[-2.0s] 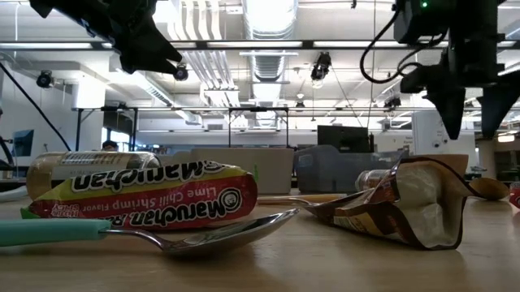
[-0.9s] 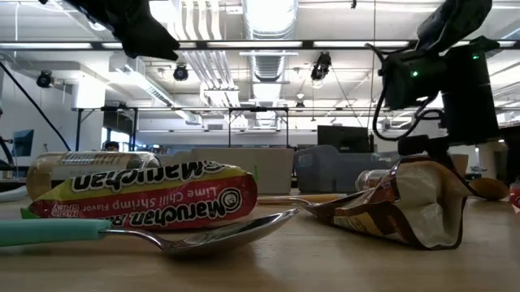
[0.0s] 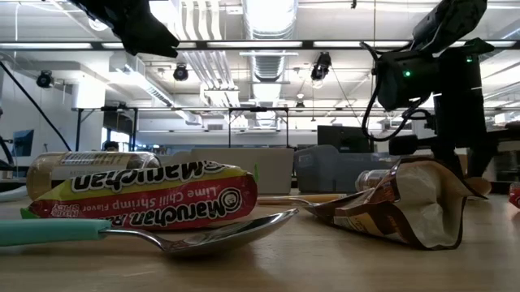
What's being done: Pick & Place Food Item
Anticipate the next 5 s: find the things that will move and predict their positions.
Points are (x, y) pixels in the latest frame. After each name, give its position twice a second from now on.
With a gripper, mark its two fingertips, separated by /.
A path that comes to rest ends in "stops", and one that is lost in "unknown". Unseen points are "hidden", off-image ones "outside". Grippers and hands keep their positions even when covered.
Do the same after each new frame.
wooden spoon: (470, 187) (474, 186) (481, 158) (479, 135) (435, 129) (391, 123) (376, 140) (370, 158) hidden hidden hidden
robot's left gripper: (178, 55)/(178, 45) (178, 56)/(178, 45) (178, 56)/(178, 45) (180, 52)/(182, 40) (192, 45)/(195, 31) (206, 51)/(211, 38) (202, 58)/(209, 42) stops
robot's right gripper: (475, 202)/(476, 202) (476, 203)/(477, 203) (473, 185)/(474, 185) (475, 135)/(476, 135) (400, 93)/(400, 92) (367, 125)/(368, 125) (366, 152)/(366, 152) (362, 173)/(362, 173) (356, 180)/(356, 180) (355, 184)/(355, 184) (356, 185)/(356, 185)

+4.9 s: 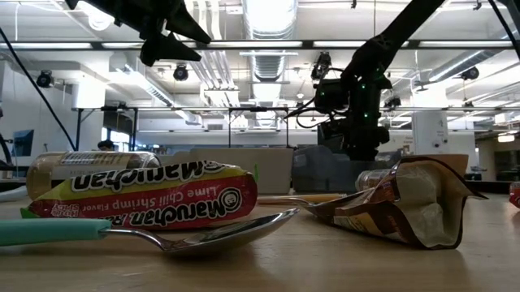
robot's left gripper: (201, 58)/(210, 42) (201, 58)/(210, 42) (201, 58)/(210, 42) (201, 59)/(210, 42) (201, 59)/(210, 42) (201, 59)/(210, 42) (201, 59)/(210, 42) (199, 64)/(208, 47) (195, 70)/(204, 54) (190, 77)/(197, 60) (189, 78)/(196, 61)
robot's right gripper: (355, 185)/(355, 185) (357, 184)/(357, 184) (351, 179)/(351, 179) (350, 178)/(350, 178) (351, 178)/(352, 178) (351, 177)/(354, 180) (356, 167)/(362, 168) (366, 119)/(374, 125) (362, 102)/(363, 111) (373, 121)/(375, 129) outside

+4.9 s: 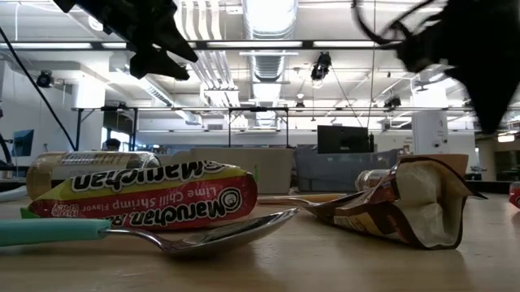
red ramen packet: (518, 195) (518, 195) (518, 195) (518, 195) (518, 195) (518, 195) (518, 195) (518, 195) (518, 195) (518, 189) (518, 155)
robot's left gripper: (189, 78)/(196, 61) (190, 77)/(197, 60) (191, 75)/(197, 60) (191, 75)/(197, 61) (191, 75)/(197, 60) (191, 76)/(197, 61) (191, 76)/(197, 61) (191, 76)/(197, 61) (192, 75)/(198, 60) (199, 66)/(201, 47) (199, 64)/(202, 44)
robot's right gripper: (504, 134)/(511, 130) outside outside outside outside outside outside outside outside outside outside

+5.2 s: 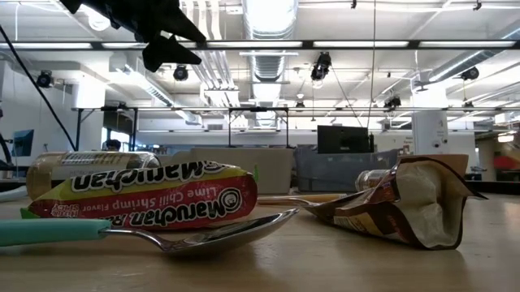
red ramen packet: (518, 141) (481, 68) (409, 62) (339, 56) (283, 48) (250, 48) (234, 47) (230, 45) (231, 44) (224, 38) (223, 33)
robot's left gripper: (201, 62)/(204, 41) (201, 62)/(204, 41) (202, 56)/(204, 33) (201, 20)/outside (209, 3)/outside (233, 13)/outside (233, 5)/outside (229, 9)/outside (236, 3)/(236, 3) outside outside
robot's right gripper: outside (505, 20)/(505, 20) (418, 37)/(418, 37) (349, 34)/(349, 34) (287, 22)/(287, 23) (263, 25)/(263, 25) (245, 20)/(245, 20) (241, 13)/(241, 13) (240, 9)/(240, 9) (240, 5)/(240, 5) outside

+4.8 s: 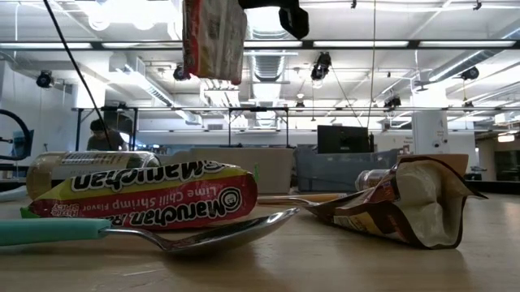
red ramen packet: (214, 32) (236, 34) (263, 16) hidden hidden hidden hidden hidden hidden hidden hidden
robot's right gripper: (241, 3)/(241, 3) outside outside outside outside outside outside outside outside outside outside

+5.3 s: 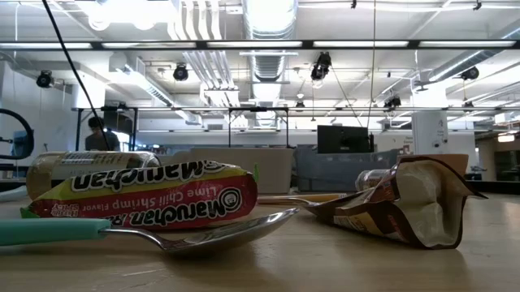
red ramen packet: hidden hidden hidden hidden hidden (288, 0) (223, 9) (199, 32) (188, 63) (179, 103) (173, 114)
robot's left gripper: outside outside outside outside outside outside outside outside (184, 28)/(184, 28) (173, 69)/(173, 69) (175, 93)/(175, 93)
robot's right gripper: outside outside outside outside outside outside outside (308, 6)/(303, 31) (350, 100)/(345, 114) (336, 136)/(330, 148) (331, 133)/(325, 145)

